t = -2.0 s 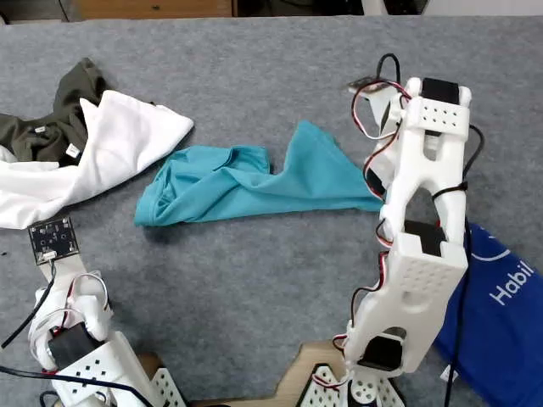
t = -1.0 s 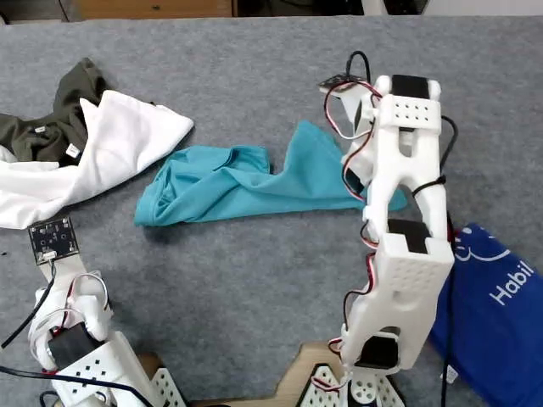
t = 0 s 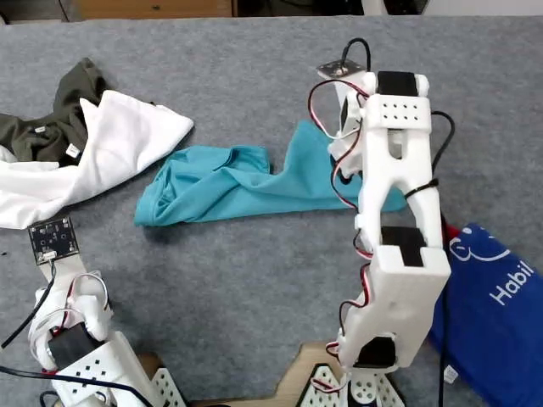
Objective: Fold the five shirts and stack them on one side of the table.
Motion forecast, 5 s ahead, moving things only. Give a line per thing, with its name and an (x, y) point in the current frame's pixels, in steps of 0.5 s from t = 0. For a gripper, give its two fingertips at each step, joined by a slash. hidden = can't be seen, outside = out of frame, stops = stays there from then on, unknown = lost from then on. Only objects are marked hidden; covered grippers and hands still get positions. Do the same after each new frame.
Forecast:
teal T-shirt: (265, 182) (265, 182) (265, 182) (267, 182) (279, 180) (285, 196) (290, 211) (291, 215) (293, 214) (291, 211) (289, 209)
left gripper: (75, 293)/(83, 291) (75, 293)/(83, 291) (75, 293)/(83, 291) (75, 293)/(83, 291) (68, 284)/(76, 282) (98, 240)/(112, 236) (127, 196)/(147, 190) (172, 187)/(198, 177) (192, 193)/(205, 187) (199, 157)/(208, 153) (201, 114)/(214, 108)
right gripper: (342, 185)/(361, 176) (328, 184)/(341, 178) (313, 182)/(322, 180) (330, 171)/(339, 169) (372, 169)/(380, 169) (384, 200)/(392, 201) (396, 231)/(405, 233) (386, 204)/(406, 206) (398, 188)/(409, 190) (402, 186)/(410, 187) (398, 181)/(409, 182)

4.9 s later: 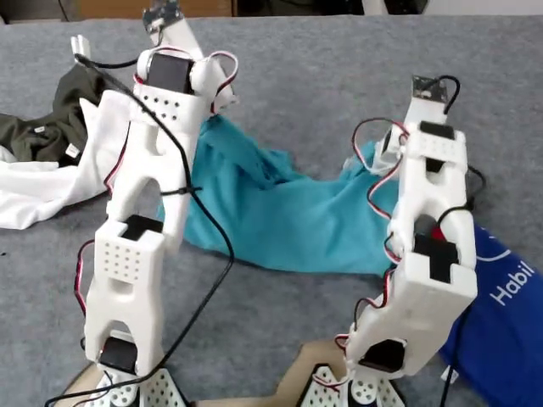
left gripper: (204, 120)/(212, 117) (190, 90)/(220, 74) outside outside outside outside outside outside outside outside outside
right gripper: (402, 185)/(411, 187) (380, 167)/(405, 162) (268, 197)/(285, 185) (195, 215)/(209, 199) (191, 205)/(199, 195) (196, 210)/(207, 196) (198, 210)/(208, 197) (199, 207)/(207, 198) (198, 205)/(205, 197) (190, 202)/(202, 188) (189, 203)/(202, 188)

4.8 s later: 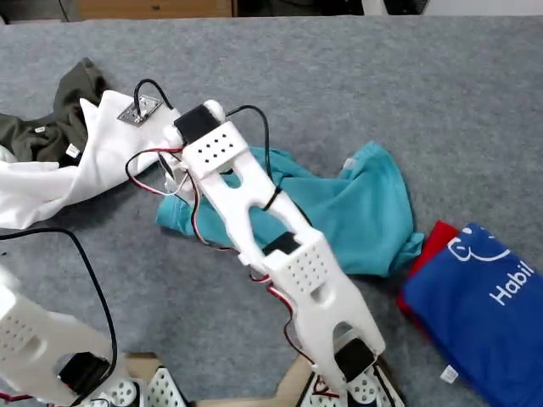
teal T-shirt: (293, 210) (293, 210) (293, 210) (293, 208) (291, 204) (288, 199) (299, 191) (329, 179) (338, 174) (331, 167) (288, 151)
left gripper: outside outside outside outside outside outside outside (242, 211)/(273, 214) (263, 218)/(286, 219) (259, 189)/(272, 188) (207, 125)/(215, 124)
right gripper: (186, 200)/(200, 183) (193, 208)/(204, 194) (197, 204)/(205, 193) (203, 187)/(209, 180) (231, 155)/(238, 149) (258, 123)/(266, 119) (312, 100)/(320, 98) (404, 93)/(412, 94) (446, 108)/(453, 111) (447, 119)/(456, 122) (440, 119)/(456, 123)

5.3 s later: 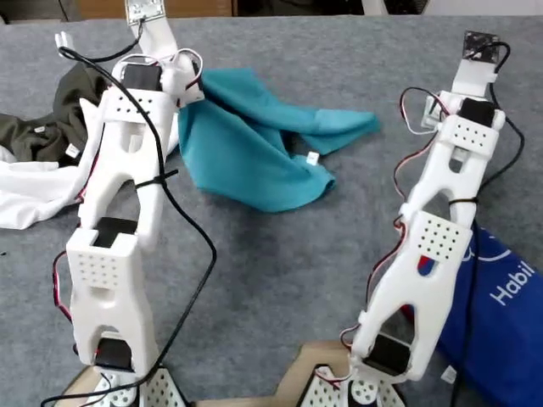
teal T-shirt: (256, 141) (254, 141) (253, 142) (253, 142) (251, 140) (248, 137) (223, 151) (197, 165) (179, 175) (170, 180) (166, 181)
left gripper: (176, 95)/(184, 92) (256, 132)/(280, 129) (302, 161)/(331, 155) (313, 179)/(329, 174) (304, 173)/(313, 170) (287, 153)/(295, 150) (222, 160)/(231, 158) (158, 166)/(166, 166) (106, 185)/(115, 186) (75, 223)/(83, 222) (62, 239)/(70, 237)
right gripper: (436, 120)/(456, 124) (436, 120)/(456, 124) (436, 120)/(456, 124) (436, 120)/(456, 124) (434, 118)/(454, 123) (429, 116)/(450, 120) (397, 138)/(417, 135) (365, 161)/(384, 150) (321, 182)/(335, 166) (258, 204)/(264, 182) (227, 185)/(230, 163)

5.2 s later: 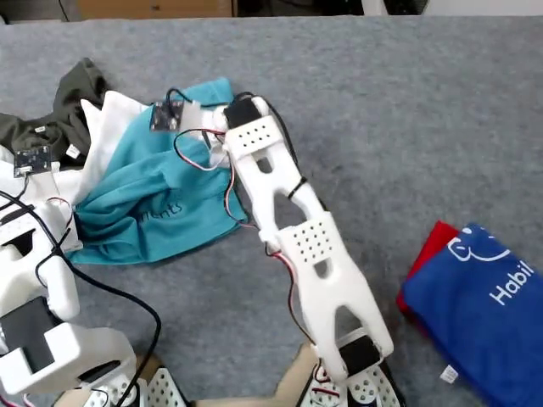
right gripper: (224, 167)/(227, 147) (217, 141)/(220, 133) (236, 142)/(238, 131) (232, 174)/(234, 153) (232, 178)/(230, 161) (226, 174)/(224, 164) (229, 179)/(226, 164) (227, 175)/(225, 161) (228, 169)/(227, 159) (244, 174)/(241, 156) (237, 176)/(235, 156)

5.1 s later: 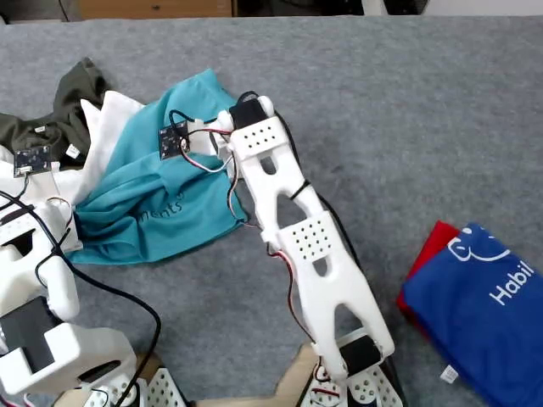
teal T-shirt: (166, 177) (166, 177) (166, 177) (166, 175) (166, 173) (198, 213) (252, 280) (281, 294) (269, 227) (259, 179) (259, 174)
left gripper: (62, 239)/(70, 237) (62, 239)/(70, 237) (62, 237)/(70, 235) (62, 225)/(71, 223) (63, 213)/(71, 210) (58, 219)/(68, 218) (50, 237)/(63, 240) (58, 226)/(71, 231) (89, 148)/(99, 151) (114, 69)/(123, 70) (125, 65)/(133, 64)
right gripper: (236, 176)/(233, 156) (225, 176)/(223, 163) (220, 170)/(219, 162) (239, 135)/(239, 127) (257, 101)/(259, 93) (335, 145)/(342, 136) (452, 241)/(467, 230) (505, 232)/(520, 218) (446, 95)/(453, 81) (384, 25)/(391, 15) (373, 12)/(383, 3)

